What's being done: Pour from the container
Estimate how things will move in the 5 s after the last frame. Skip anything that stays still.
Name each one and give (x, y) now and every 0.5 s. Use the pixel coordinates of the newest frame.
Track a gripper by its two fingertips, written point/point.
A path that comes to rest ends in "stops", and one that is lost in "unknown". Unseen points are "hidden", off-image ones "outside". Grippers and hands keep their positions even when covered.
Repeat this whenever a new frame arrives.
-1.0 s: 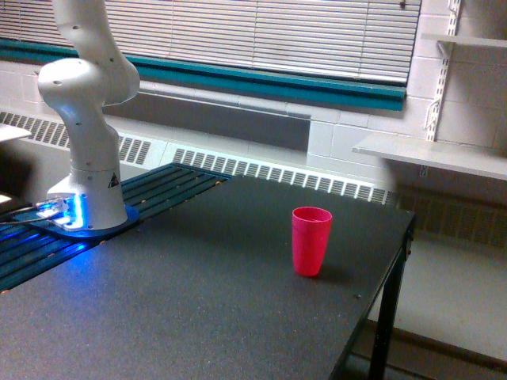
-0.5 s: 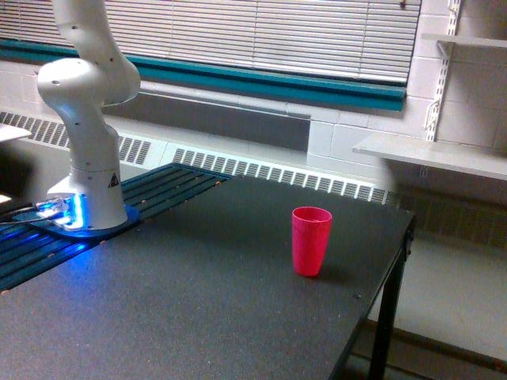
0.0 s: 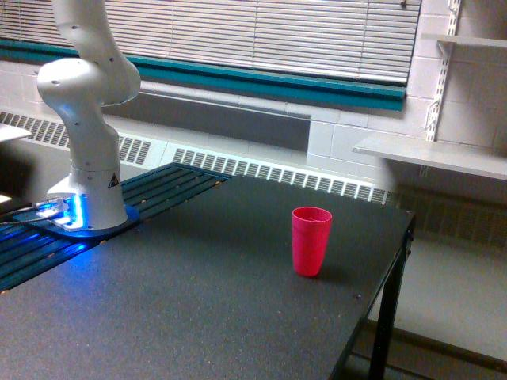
clear plastic cup: hidden (392, 0) (372, 37) (353, 71) (334, 100) (316, 122) (301, 139) (287, 157) (278, 173) (280, 176) (280, 178)
red and white candies: hidden (382, 6) (357, 49) (333, 89) (315, 116) (297, 138) (282, 153) (269, 169) (261, 183) stops
gripper: outside outside (372, 41)/(372, 42) (345, 78)/(346, 79) (329, 107)/(328, 108) (312, 126)/(312, 127) (296, 144)/(296, 145) (287, 157)/(287, 158) (277, 175)/(276, 176) (278, 178)/(278, 179) (277, 180)/(277, 181)

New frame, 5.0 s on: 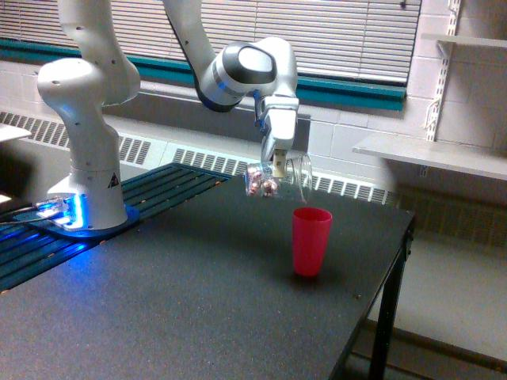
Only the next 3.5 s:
red and white candies: (262, 185) (271, 186) (274, 188) (269, 189) (266, 188) (269, 187) hidden hidden

